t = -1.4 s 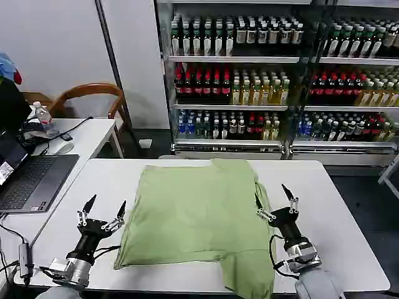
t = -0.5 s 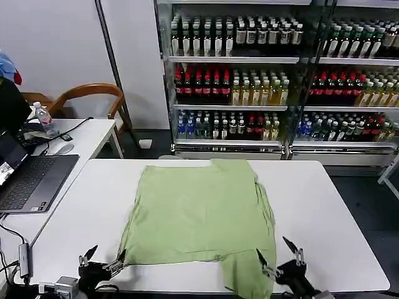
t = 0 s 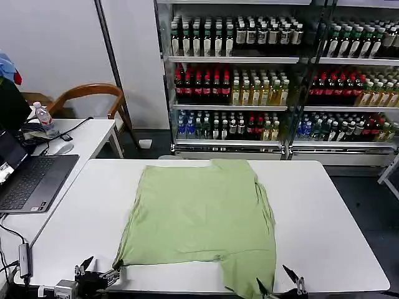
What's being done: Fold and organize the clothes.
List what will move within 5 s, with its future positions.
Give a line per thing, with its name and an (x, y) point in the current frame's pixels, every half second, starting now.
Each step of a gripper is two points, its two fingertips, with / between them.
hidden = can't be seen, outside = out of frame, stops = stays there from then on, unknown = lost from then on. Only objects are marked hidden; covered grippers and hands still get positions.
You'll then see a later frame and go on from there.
light green shirt: (203, 219) (202, 219) (201, 218) (200, 216) (199, 205) (197, 198) stops
robot's left gripper: (97, 256)/(121, 258) (108, 258)/(110, 259) (113, 261)/(115, 261) (116, 239)/(117, 239) (120, 216)/(121, 216) (122, 202)/(123, 202) (115, 200)/(135, 200) (112, 203)/(132, 205) (123, 216)/(124, 217) (125, 221)/(127, 221) (124, 223)/(126, 223)
robot's right gripper: (260, 281)/(282, 271) (270, 284)/(270, 284) (268, 282)/(268, 282) (264, 248)/(264, 248) (259, 212)/(259, 212) (257, 198)/(257, 198) (245, 197)/(264, 190) (250, 200)/(269, 193) (261, 220)/(261, 220) (259, 227)/(259, 227) (262, 229)/(262, 229)

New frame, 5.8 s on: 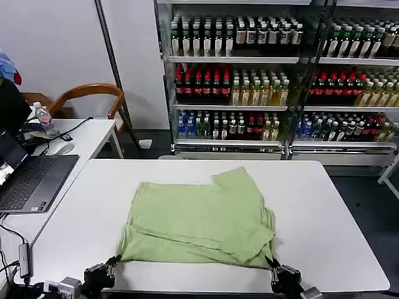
light green shirt: (199, 222) (199, 229) stops
robot's left gripper: (119, 254)/(121, 254) (101, 263)/(124, 268) (98, 247)/(123, 253) (105, 215)/(127, 219) (111, 196)/(131, 198) (123, 189)/(141, 192) (129, 185)/(146, 188) (130, 184)/(147, 187) (139, 187)/(140, 187) stops
robot's right gripper: (268, 258)/(268, 258) (261, 273)/(283, 263) (267, 244)/(289, 235) (255, 201)/(275, 196) (240, 174)/(257, 171) (235, 171)/(251, 169) (234, 172)/(250, 171) (234, 172)/(251, 171) (241, 172)/(241, 172) stops

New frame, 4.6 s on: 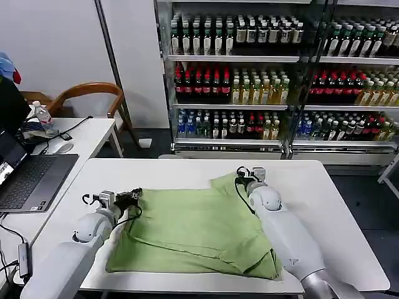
light green shirt: (197, 229) (197, 229) (197, 229) (197, 229) (197, 229) (197, 229) (197, 229) (197, 230) (196, 235) (196, 240) (197, 242)
robot's left gripper: (141, 188)/(142, 188) (141, 187)/(142, 187) (142, 188)/(143, 189) (140, 186)/(141, 186) (142, 186)/(143, 186) (142, 186)/(143, 186) (142, 185)/(143, 185) (140, 187)/(141, 187) (130, 196)/(132, 196) (129, 205)/(130, 205) (129, 211)/(130, 212)
robot's right gripper: (240, 171)/(240, 171) (239, 171)/(239, 171) (233, 172)/(247, 170) (230, 170)/(246, 168) (239, 174)/(240, 174) (237, 173)/(237, 173) (239, 171)/(239, 171) (242, 173)/(242, 173) (247, 188)/(247, 188) (254, 200)/(254, 200) (262, 216)/(262, 216)

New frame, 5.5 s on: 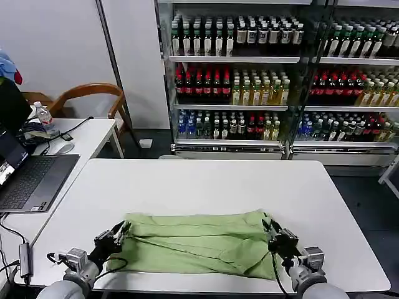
light green shirt: (198, 244) (198, 244) (198, 244) (199, 244) (176, 243) (139, 238) (146, 238) (160, 238) (163, 238) stops
robot's left gripper: (118, 220)/(138, 225) (114, 225)/(136, 225) (125, 231)/(126, 231) (132, 234)/(133, 234) (120, 231)/(120, 230) (65, 214)/(66, 214) (100, 213)/(101, 213) (146, 214)/(147, 214) (171, 213)/(172, 213) (175, 214)/(196, 216) (181, 200)/(203, 202)
robot's right gripper: (256, 222)/(277, 219) (266, 219)/(288, 216) (281, 216)/(305, 213) (286, 216)/(311, 212) (286, 215)/(310, 211) (286, 213)/(311, 209) (294, 218)/(319, 214) (303, 221)/(329, 218) (305, 222)/(331, 219) (304, 222)/(330, 218) (301, 220)/(327, 216)

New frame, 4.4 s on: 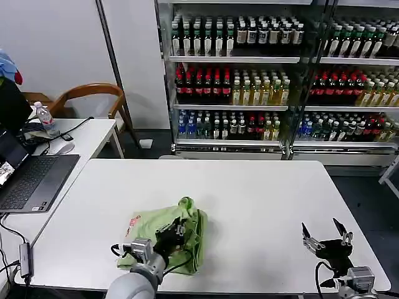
light green shirt: (163, 239) (164, 240) (164, 240) (164, 240) (165, 240) (154, 237) (101, 228) (100, 226) (148, 230) (170, 228) (183, 231)
robot's left gripper: (171, 214)/(193, 217) (185, 205)/(207, 207) (138, 212)/(160, 212) (122, 231)/(144, 229) (136, 234)/(137, 234) (138, 229)/(139, 229) (86, 209)/(88, 209) (70, 199)/(72, 199) (167, 221)/(168, 221) (184, 207)/(206, 207) (180, 187)/(202, 186)
robot's right gripper: (305, 222)/(331, 219) (302, 221)/(328, 217) (295, 217)/(321, 213) (293, 217)/(318, 212) (291, 218)/(316, 213) (288, 217)/(313, 213) (284, 214)/(308, 209) (285, 216)/(310, 211) (290, 218)/(315, 214) (292, 212)/(317, 207) (287, 199)/(311, 194)

